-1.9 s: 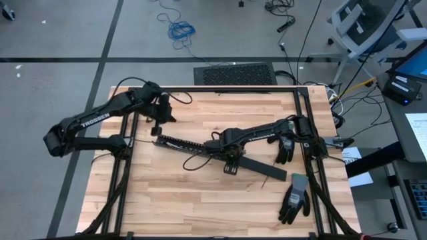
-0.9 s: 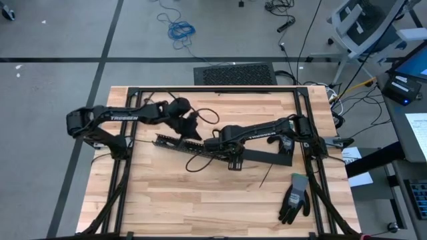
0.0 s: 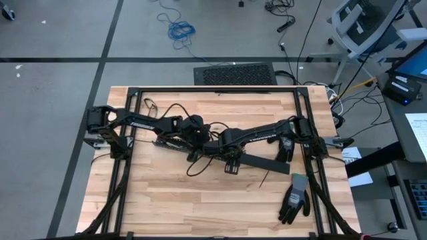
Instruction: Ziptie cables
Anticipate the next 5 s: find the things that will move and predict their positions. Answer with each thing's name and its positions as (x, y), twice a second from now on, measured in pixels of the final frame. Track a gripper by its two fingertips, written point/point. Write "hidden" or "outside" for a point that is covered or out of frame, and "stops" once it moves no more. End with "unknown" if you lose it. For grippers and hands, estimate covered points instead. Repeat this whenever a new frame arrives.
robot's right gripper: (236, 161)/(237, 153) (233, 161)/(235, 153) (230, 160)/(232, 154) (234, 162)/(235, 152) (228, 162)/(231, 150) (224, 163)/(227, 151) (223, 161)/(227, 149) stops

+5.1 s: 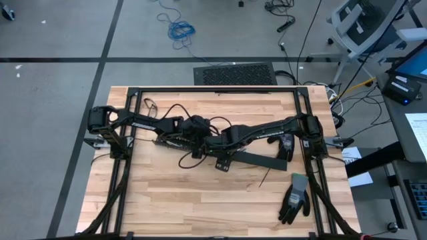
robot's left gripper: (215, 145)/(215, 145) (216, 140)/(216, 140) (217, 138)/(217, 138) (221, 128)/(221, 128) (205, 104)/(205, 104) (207, 108)/(207, 108) (207, 110)/(207, 110) stops
robot's right gripper: (223, 159)/(227, 147) (218, 161)/(223, 149) (220, 155)/(225, 144) (220, 155)/(226, 143) (232, 155)/(237, 144) (230, 157)/(232, 145) (227, 158)/(228, 146) (224, 156)/(226, 145) (224, 157)/(226, 145) (224, 158)/(226, 146) (225, 160)/(226, 148)

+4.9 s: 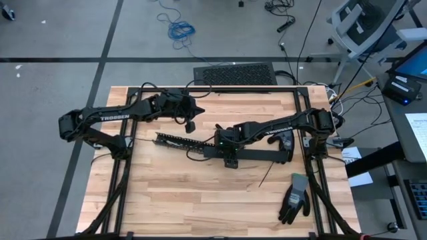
robot's right gripper: (225, 160)/(226, 148) (225, 158)/(226, 148) (225, 157)/(226, 148) (225, 156)/(226, 149) (225, 156)/(226, 149) (226, 156)/(227, 146) (219, 154)/(220, 142) (219, 159)/(221, 148) (219, 156)/(221, 145) (220, 159)/(222, 148) (224, 160)/(223, 148)

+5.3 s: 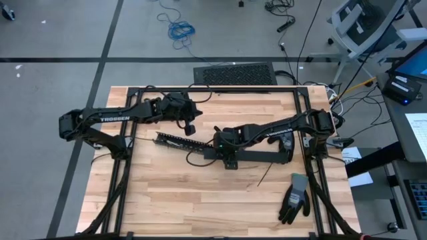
flat black duct cover: (246, 156) (246, 157) (248, 155) (250, 154) (252, 153) (252, 152) (252, 152) (254, 152) (257, 149) stops
black zip tie: (145, 139) (146, 139) (149, 141) (151, 143) (152, 151) (152, 152) (154, 149) (160, 139) (156, 142) (155, 146) (155, 147)
robot's left gripper: (202, 113)/(202, 113) (202, 113)/(202, 113) (202, 113)/(202, 113) (202, 113)/(202, 113) (201, 114)/(201, 114) (198, 125)/(198, 125) (199, 141)/(199, 141) (202, 143)/(202, 143) (203, 149)/(203, 149) (208, 146)/(208, 146) (213, 145)/(213, 145)
robot's right gripper: (224, 160)/(223, 148) (224, 160)/(224, 148) (225, 157)/(225, 148) (228, 155)/(228, 146) (228, 154)/(229, 145) (229, 153)/(230, 144) (229, 153)/(230, 144) (229, 154)/(230, 144) (233, 150)/(234, 141) (237, 151)/(237, 142) (238, 150)/(238, 141)

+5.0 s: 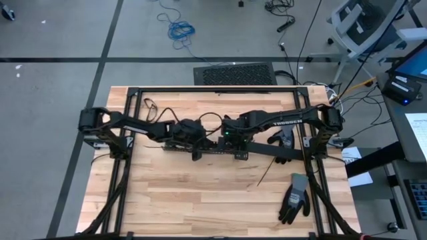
flat black duct cover: (260, 149) (256, 148) (251, 148) (247, 148) (246, 148) stops
robot's left gripper: (212, 144)/(212, 144) (196, 125)/(196, 125) (192, 124)/(192, 124) (192, 124)/(192, 124) (192, 124)/(192, 124) (201, 133)/(201, 133) (203, 143)/(203, 143) (208, 145)/(208, 145) stops
robot's right gripper: (238, 150)/(238, 141) (230, 150)/(230, 141) (224, 152)/(225, 143) (223, 150)/(224, 141) (222, 152)/(223, 143) stops

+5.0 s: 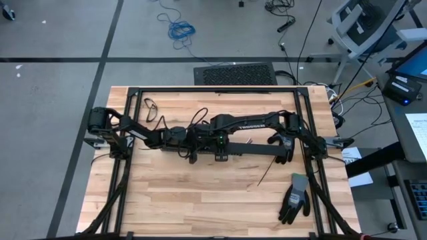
robot's left gripper: (208, 148)/(208, 148) (208, 146)/(208, 146) (208, 146)/(208, 146) (209, 143)/(209, 143) (213, 141)/(213, 141) (213, 137)/(213, 137) (217, 125)/(217, 125) (219, 102)/(219, 102) (204, 90)/(204, 90) (198, 105)/(198, 105) (197, 108)/(197, 108)
robot's right gripper: (221, 152)/(221, 141) (223, 151)/(222, 141) (230, 148)/(229, 137) (243, 152)/(246, 141) (246, 151)/(249, 140) (242, 154)/(244, 143) (233, 159)/(234, 147) (234, 157)/(236, 145) (247, 149)/(250, 138) (248, 155)/(252, 144) (245, 156)/(247, 145)

